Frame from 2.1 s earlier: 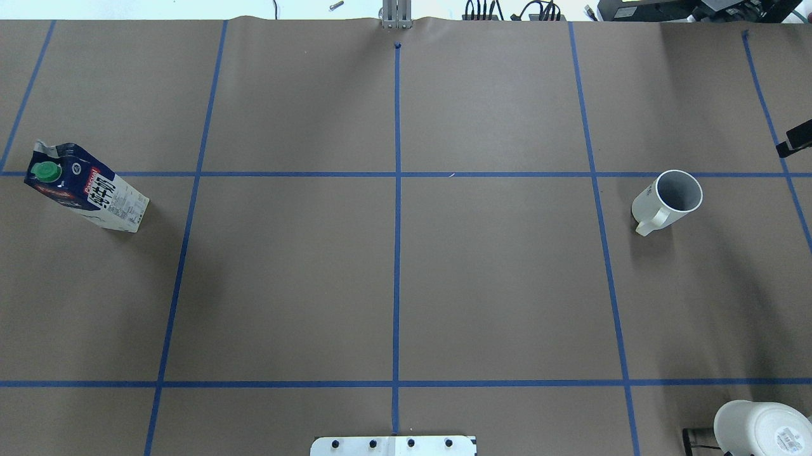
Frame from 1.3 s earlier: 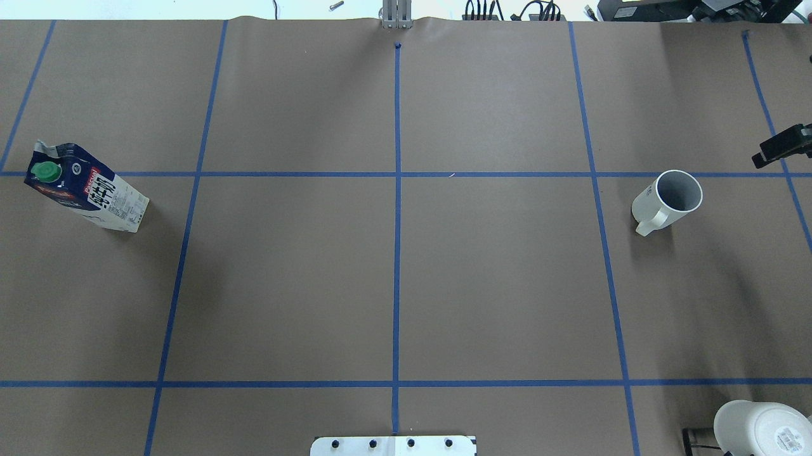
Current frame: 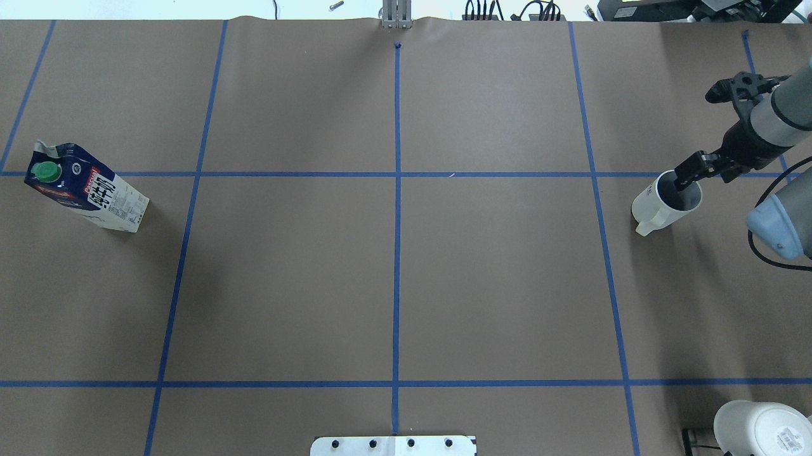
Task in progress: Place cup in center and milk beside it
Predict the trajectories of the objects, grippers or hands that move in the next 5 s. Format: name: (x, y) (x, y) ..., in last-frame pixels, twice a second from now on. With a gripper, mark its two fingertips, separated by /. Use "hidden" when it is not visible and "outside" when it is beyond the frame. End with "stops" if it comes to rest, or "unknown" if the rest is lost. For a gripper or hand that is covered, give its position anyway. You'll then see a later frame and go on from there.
white mug: (667, 201) (664, 197) (657, 192) (570, 185) (483, 178) (412, 174) (403, 176) (401, 172) stops
robot's left gripper: outside outside outside outside outside outside outside outside outside outside outside/(31, 140)
robot's right gripper: (677, 187)/(721, 179) (677, 194)/(709, 188) (681, 184)/(684, 184) (609, 155)/(611, 155) (480, 156)/(483, 156) (432, 167)/(434, 167) (424, 168)/(426, 168) (422, 163)/(424, 163) (414, 162)/(426, 160) (401, 139)/(443, 135) (570, 107)/(616, 109)

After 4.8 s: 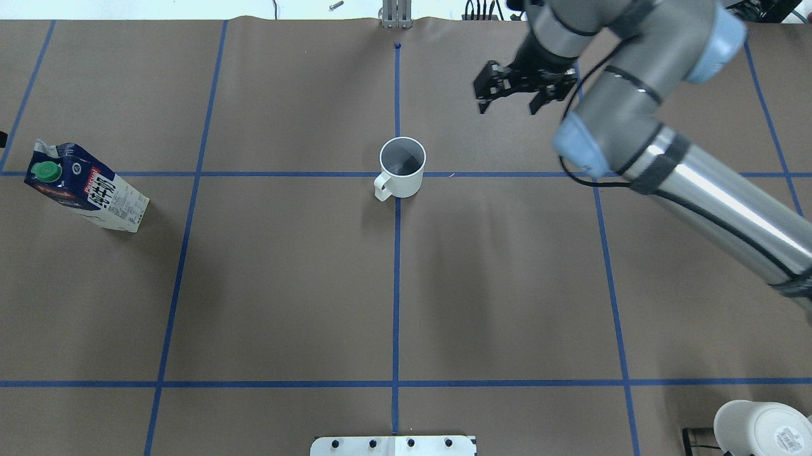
blue and white milk carton: (86, 187) (86, 187) (86, 187) (86, 187) (86, 187) (86, 187) (102, 177) (125, 160) (160, 139) (306, 114) (349, 113)
robot's left gripper: outside/(1, 143) (5, 143)/(60, 145) (14, 149)/(69, 151) (25, 156)/(79, 161) (28, 160)/(82, 166) (42, 168)/(93, 174) (47, 171)/(94, 177) (63, 167)/(97, 172) (130, 116)/(166, 117) (279, 93)/(313, 87) (329, 92)/(361, 87)
robot's right gripper: (477, 112)/(523, 113) (685, 113)/(732, 110) (801, 142)/outside outside outside outside (811, 152)/outside (811, 150)/outside outside outside outside

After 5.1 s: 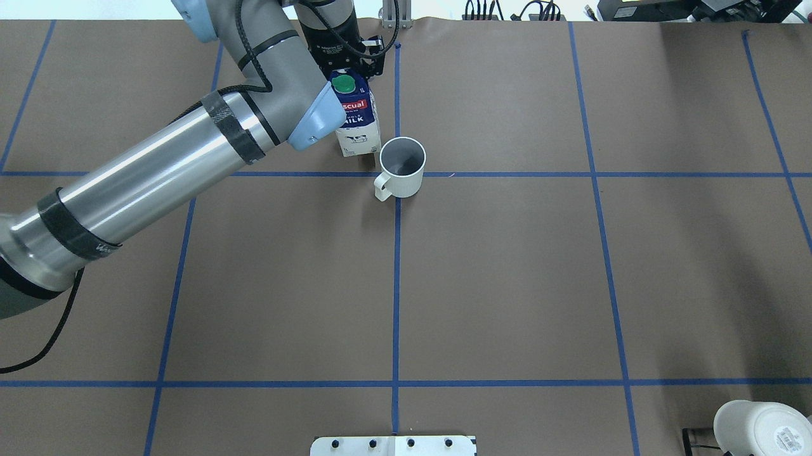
robot's left gripper: (330, 93)/(363, 88) (335, 97)/(368, 92) (326, 92)/(376, 85) (249, 101)/(302, 92) (94, 143)/(150, 139) outside/(9, 176) outside outside outside stops
robot's right gripper: outside outside outside outside (808, 165)/outside (805, 161)/outside (794, 149)/outside (782, 152)/outside (776, 155)/outside (786, 162)/outside (792, 167)/outside

